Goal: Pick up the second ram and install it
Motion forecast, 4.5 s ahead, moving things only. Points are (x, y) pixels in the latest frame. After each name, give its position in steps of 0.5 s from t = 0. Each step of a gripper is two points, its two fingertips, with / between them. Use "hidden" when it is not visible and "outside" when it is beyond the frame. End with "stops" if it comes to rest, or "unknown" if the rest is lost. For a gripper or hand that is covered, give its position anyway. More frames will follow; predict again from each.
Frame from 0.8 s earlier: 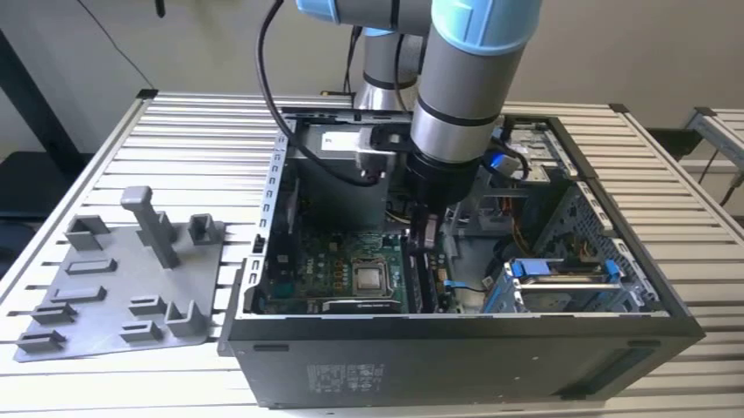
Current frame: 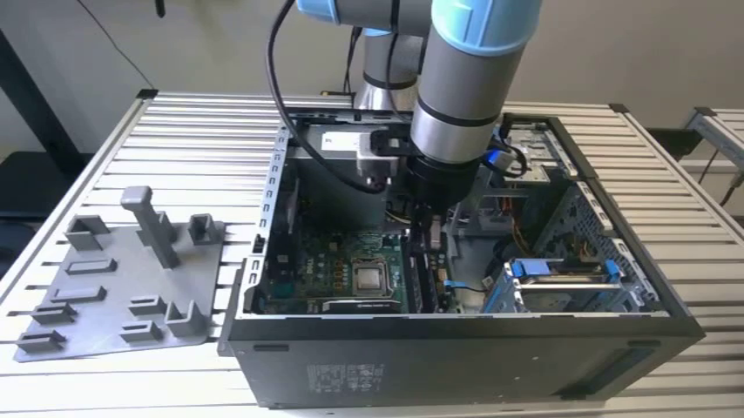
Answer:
gripper: (416, 254)/(416, 254) (416, 254)/(416, 254) (415, 255)/(415, 256) (415, 258)/(415, 258) (415, 261)/(415, 261) (415, 265)/(415, 265) (415, 267)/(415, 267) (417, 258)/(417, 258) (419, 247)/(420, 247) (422, 238)/(422, 239)

